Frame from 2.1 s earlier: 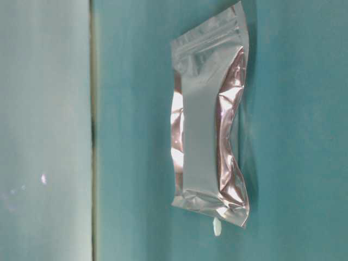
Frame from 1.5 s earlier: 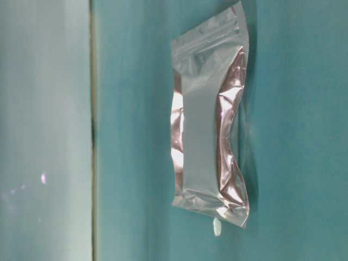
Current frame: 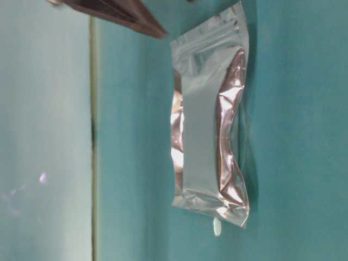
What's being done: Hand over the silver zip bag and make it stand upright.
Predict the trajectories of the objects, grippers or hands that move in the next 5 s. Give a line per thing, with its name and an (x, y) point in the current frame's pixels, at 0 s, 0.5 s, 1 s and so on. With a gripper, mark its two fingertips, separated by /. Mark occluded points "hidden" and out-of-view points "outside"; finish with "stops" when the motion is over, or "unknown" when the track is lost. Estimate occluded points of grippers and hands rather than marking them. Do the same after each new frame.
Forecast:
silver zip bag: (208, 119) (208, 119) (208, 119) (208, 119) (203, 124) (195, 134) (187, 144) (142, 120) (101, 97) (104, 112) (106, 119)
left gripper: (166, 36)/(194, 1) (181, 62)/(209, 30) (184, 78)/(208, 45) (183, 85)/(207, 50) (175, 91)/(194, 62) (161, 99)/(174, 80) (147, 107)/(153, 98) (89, 101)/(91, 97) (41, 99)/(42, 97) (56, 119)/(58, 117) (67, 129)/(68, 126)

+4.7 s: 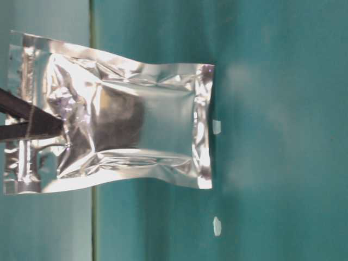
silver zip bag: (104, 118) (107, 119) (110, 121) (113, 121) (114, 121) (117, 123) (120, 125) (121, 123) (122, 122) (124, 121) (119, 120)
left gripper: (63, 127)/(64, 125) (69, 129)/(71, 127) (76, 132)/(77, 129) (79, 133)/(80, 130) (80, 133)/(81, 131) (85, 134)/(86, 132) (89, 135)/(90, 133) (92, 134)/(93, 132) (94, 132)/(95, 130) (97, 130)/(97, 129) (108, 127)/(96, 127)
right gripper: outside outside outside (98, 260)/(88, 258) (160, 183)/(139, 181) (172, 159)/(151, 160) (184, 134)/(163, 139) (189, 125)/(169, 132) (192, 122)/(173, 130) (192, 122)/(175, 130) (192, 122)/(176, 130)

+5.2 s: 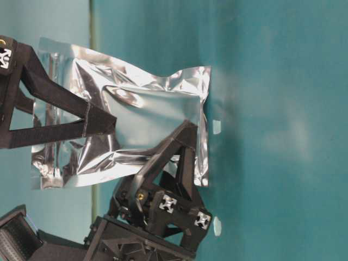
left gripper: (116, 125)/(96, 125) (70, 109)/(56, 111) outside outside outside outside outside outside outside outside outside
right gripper: (192, 122)/(177, 130) (193, 123)/(183, 129) (194, 124)/(185, 129) (196, 125)/(188, 129) stops

